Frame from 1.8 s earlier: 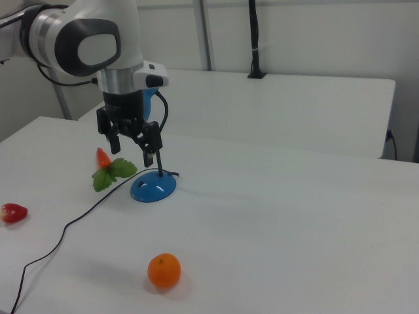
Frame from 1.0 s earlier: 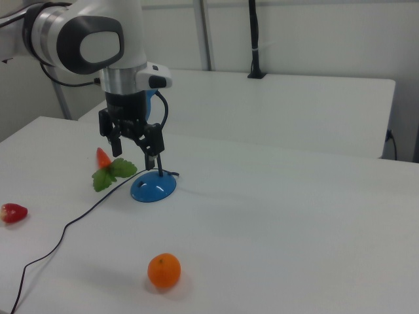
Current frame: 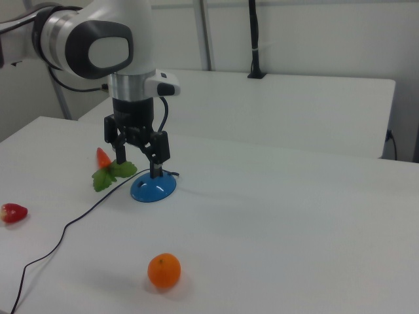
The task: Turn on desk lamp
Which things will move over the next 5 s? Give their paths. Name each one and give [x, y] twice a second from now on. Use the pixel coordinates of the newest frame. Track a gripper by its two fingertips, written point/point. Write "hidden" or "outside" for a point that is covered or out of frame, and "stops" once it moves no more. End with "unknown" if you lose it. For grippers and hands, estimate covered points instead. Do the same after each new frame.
gripper: [154, 176]/[124, 163] [154, 183]/[135, 174] [148, 183]/[147, 182] [148, 189]/[148, 189] [147, 192]/[146, 192] [146, 192]/[146, 191] [149, 188]/[149, 188] [150, 183]/[150, 183] [143, 181]/[143, 181] stops

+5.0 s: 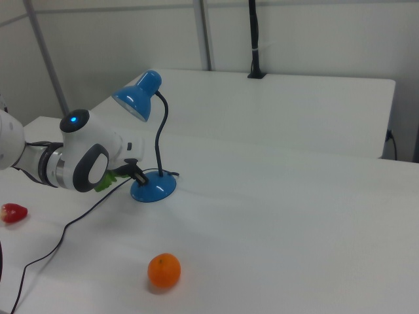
gripper: [146, 181]/[146, 181] [142, 180]/[142, 180] [141, 180]/[141, 180] [141, 181]/[141, 181] [142, 181]/[142, 181] [143, 181]/[142, 181] [143, 176]/[143, 176] [139, 174]/[139, 174] [133, 172]/[133, 172] [124, 179]/[122, 178] [130, 171]/[127, 169]

